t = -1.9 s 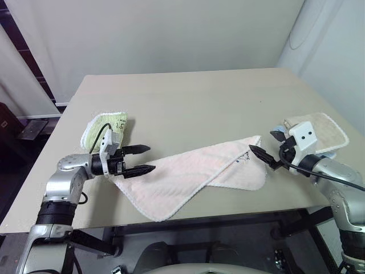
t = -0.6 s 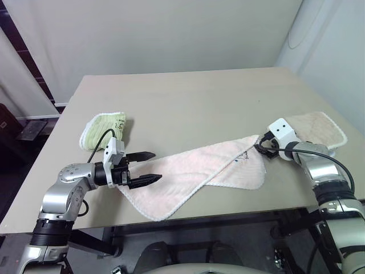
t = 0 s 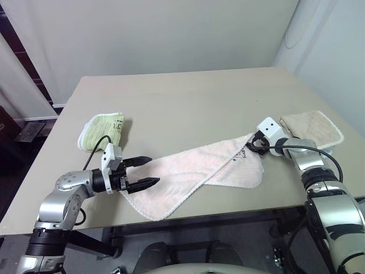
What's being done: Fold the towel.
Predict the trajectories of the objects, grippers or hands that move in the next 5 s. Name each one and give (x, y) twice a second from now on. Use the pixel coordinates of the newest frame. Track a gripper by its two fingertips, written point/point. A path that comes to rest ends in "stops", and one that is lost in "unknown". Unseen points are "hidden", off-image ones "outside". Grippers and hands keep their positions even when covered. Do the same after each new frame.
pink towel: (193, 172) (192, 172) (191, 172) (191, 172) (191, 172) (191, 169) (195, 151) (205, 126) (210, 116) stops
left gripper: (152, 159)/(160, 179) (150, 158)/(158, 178) (149, 157)/(157, 177) (148, 156)/(157, 176) (146, 155)/(155, 176) (146, 156)/(155, 176) (158, 159)/(165, 181) (181, 163)/(187, 184) (200, 166)/(207, 186) (209, 168)/(215, 186) (208, 172)/(210, 175)
right gripper: (246, 144)/(256, 134) (250, 147)/(252, 136) (247, 143)/(250, 134) (244, 139)/(251, 131) (245, 138)/(249, 133) (246, 125)/(248, 122) (248, 90)/(250, 88) (250, 52)/(252, 51) (247, 38)/(249, 36) (245, 37)/(247, 36) (247, 44)/(249, 43)

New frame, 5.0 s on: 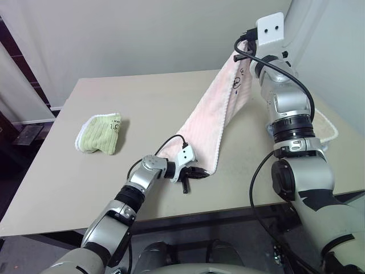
pink towel: (212, 116) (203, 108) (195, 99) (194, 114) (193, 142) (193, 171) (193, 179) (191, 179) (189, 174) stops
left gripper: (208, 172)/(210, 175) (172, 115)/(174, 117) (136, 58)/(138, 59) (126, 84)/(128, 85) (119, 130)/(121, 131) (112, 176)/(113, 177) (111, 186)/(112, 187) (116, 174)/(117, 175) (121, 159)/(123, 160) (120, 150)/(126, 154) (123, 149)/(132, 157)
right gripper: (247, 44)/(249, 43) (260, 56)/(262, 55) (274, 68)/(275, 67) (281, 97)/(283, 95) (288, 142)/(290, 140) (295, 187)/(297, 184) (295, 187)/(296, 184) (279, 169)/(281, 166) (265, 161)/(268, 159) (254, 159)/(265, 152) (250, 158)/(267, 148)

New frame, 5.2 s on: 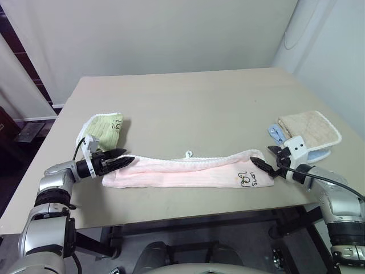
pink towel: (188, 172) (188, 171) (188, 170) (188, 170) (188, 170) (188, 169) (187, 169) (196, 170) (211, 174) (190, 173) (185, 174)
left gripper: (127, 150)/(135, 158) (126, 150)/(132, 156) (125, 149)/(128, 153) (121, 148)/(124, 150) (114, 149)/(118, 153) (126, 175)/(128, 184) (143, 178)/(147, 190) (145, 169)/(149, 179) (146, 168)/(150, 178) (152, 169)/(157, 179) (156, 160)/(162, 169)
right gripper: (250, 157)/(267, 147) (252, 154)/(264, 147) (254, 150)/(262, 145) (254, 149)/(260, 145) (260, 155)/(262, 155) (256, 178)/(259, 188) (245, 163)/(251, 179) (260, 164)/(263, 168) (274, 168)/(276, 172) (213, 179)/(215, 180) (200, 187)/(203, 182)

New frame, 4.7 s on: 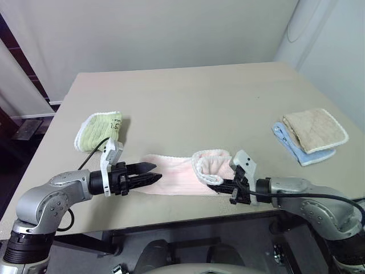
left gripper: (157, 166)/(163, 175) (156, 156)/(161, 165) (160, 150)/(163, 156) (180, 163)/(181, 165) (178, 170)/(180, 173) (154, 166)/(159, 171) (131, 163)/(138, 170) (127, 189)/(134, 188) (133, 192)/(140, 183) (138, 188)/(141, 184) (143, 165)/(145, 163)
right gripper: (206, 184)/(209, 184) (196, 188)/(200, 181) (208, 167)/(215, 158) (211, 157)/(215, 152) (207, 160)/(209, 158) (209, 158)/(211, 157) (211, 157)/(213, 156) (208, 155)/(209, 154) (211, 153)/(213, 152) (214, 152)/(215, 152) (218, 155)/(220, 154)

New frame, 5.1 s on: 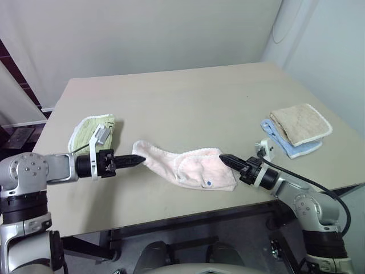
pink towel: (190, 168) (197, 169) (205, 170) (211, 171) (214, 171) (212, 171) (212, 171) (212, 171) (211, 171) (211, 171) (215, 171)
left gripper: (144, 160)/(146, 158) (169, 173)/(171, 172) (197, 178)/(199, 177) (219, 181)/(222, 180) (232, 183)/(235, 182) (223, 142)/(231, 156) (200, 148)/(202, 151) (200, 167)/(201, 168) (190, 160)/(195, 175) (173, 175)/(180, 176) (182, 180)/(190, 170)
right gripper: (219, 156)/(221, 155) (230, 156)/(232, 155) (238, 157)/(239, 156) (240, 160)/(242, 158) (242, 160)/(245, 159) (248, 150)/(250, 149) (222, 146)/(224, 144) (211, 164)/(213, 162) (217, 155)/(219, 153) (221, 152)/(223, 150) (234, 155)/(236, 154)

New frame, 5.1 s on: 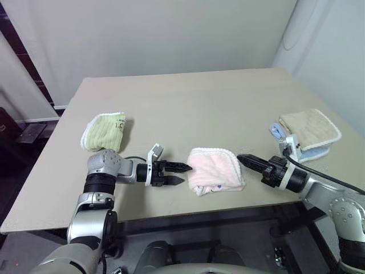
pink towel: (216, 171) (220, 172) (228, 171) (231, 170) (209, 141) (139, 70) (102, 104) (96, 120) (92, 127) (91, 129) (90, 130)
left gripper: (185, 180)/(193, 168) (201, 187)/(209, 175) (213, 185)/(221, 172) (219, 179)/(222, 176) (202, 140)/(205, 138) (140, 68)/(141, 66) (107, 104)/(106, 100) (106, 125)/(104, 120) (101, 142)/(105, 132) (111, 154)/(122, 150) (128, 160)/(139, 171)
right gripper: (237, 156)/(239, 155) (242, 160)/(245, 158) (245, 162)/(247, 160) (248, 161)/(250, 159) (250, 154)/(252, 152) (231, 147)/(233, 145) (225, 146)/(227, 144) (225, 148)/(227, 146) (227, 150)/(228, 148) (230, 149)/(232, 146) (235, 146)/(237, 144)

